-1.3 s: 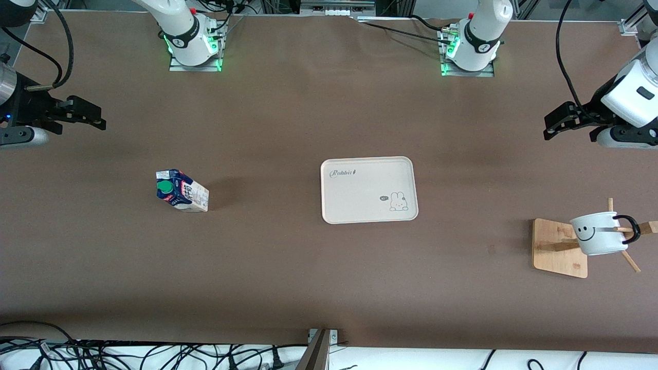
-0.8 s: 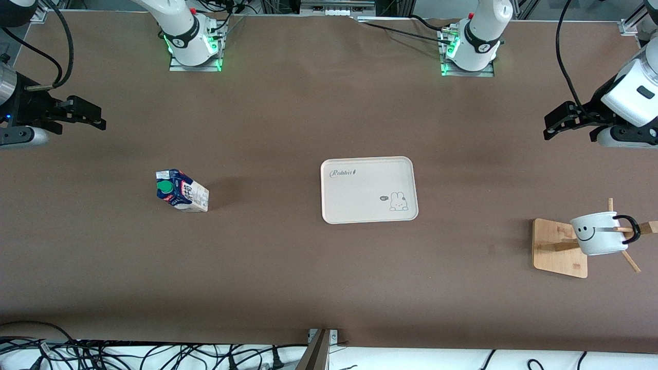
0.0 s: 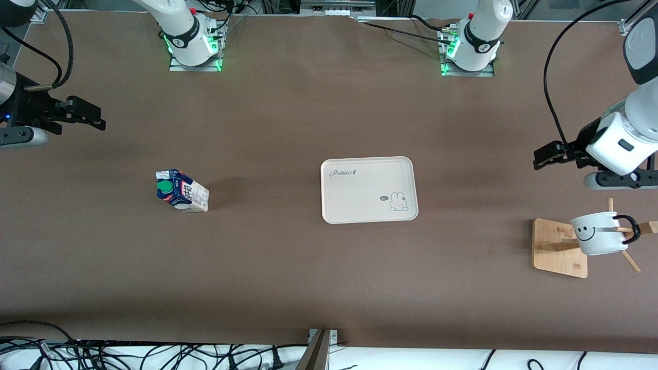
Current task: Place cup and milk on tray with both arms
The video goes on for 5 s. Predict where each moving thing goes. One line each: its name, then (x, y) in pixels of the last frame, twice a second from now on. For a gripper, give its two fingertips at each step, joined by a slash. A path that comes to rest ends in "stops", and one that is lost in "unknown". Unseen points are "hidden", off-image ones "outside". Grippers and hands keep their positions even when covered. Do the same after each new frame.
white smiley mug: (601, 233) (601, 233) (601, 233) (601, 233) (603, 238) (601, 240) (590, 237) (562, 206) (528, 162) (474, 149) (429, 165)
robot's left gripper: (536, 165)/(575, 164) (563, 187)/(594, 173) (575, 207)/(590, 190) (583, 230)/(590, 211) (585, 237)/(589, 228) (586, 234)/(587, 233) (578, 230)/(579, 229) (525, 197)/(527, 197) (516, 140)/(518, 140) (463, 123)/(465, 123) (417, 162)/(419, 162)

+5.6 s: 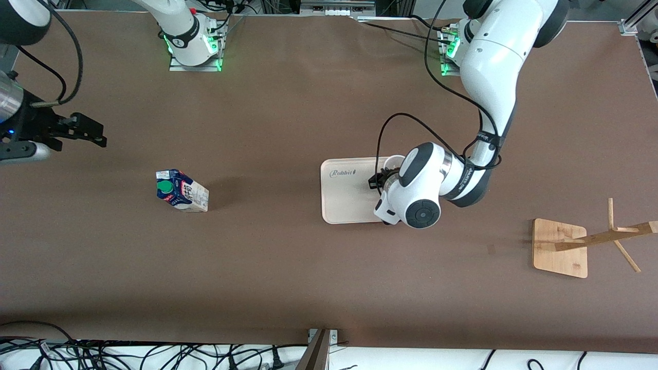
blue and white milk carton: (183, 191) (183, 191) (183, 191) (183, 191) (187, 193) (191, 194) (252, 182) (317, 171) (338, 171) stops
robot's left gripper: (383, 170)/(385, 170) (381, 173)/(386, 171) (375, 180)/(397, 173) (402, 177)/(434, 175) (464, 154)/(502, 158) (523, 134)/(564, 141) (543, 131)/(584, 135) (543, 127)/(586, 131) (544, 131)/(586, 134) stops
robot's right gripper: (62, 146)/(103, 143) (86, 164)/(124, 161) (124, 186)/(159, 183) (145, 191)/(177, 189) (155, 188)/(178, 186) (167, 190)/(181, 189) (231, 175)/(245, 174) (313, 158)/(327, 157) (329, 162)/(343, 161) (330, 165)/(346, 164) (320, 167)/(351, 164)

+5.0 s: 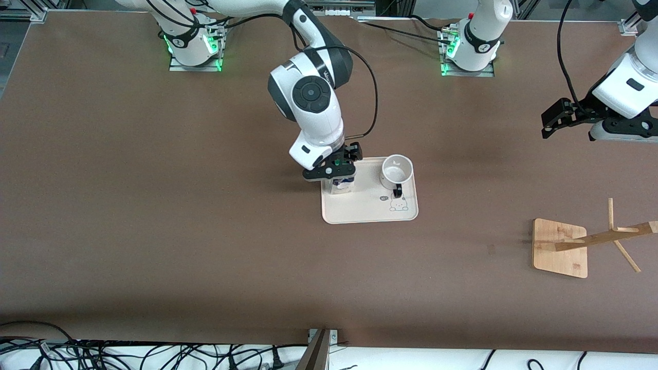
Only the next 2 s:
robot's right gripper: (319, 167)/(350, 164) (276, 151)/(314, 149) (169, 150)/(208, 148) (92, 130)/(130, 126) (77, 128)/(118, 124)

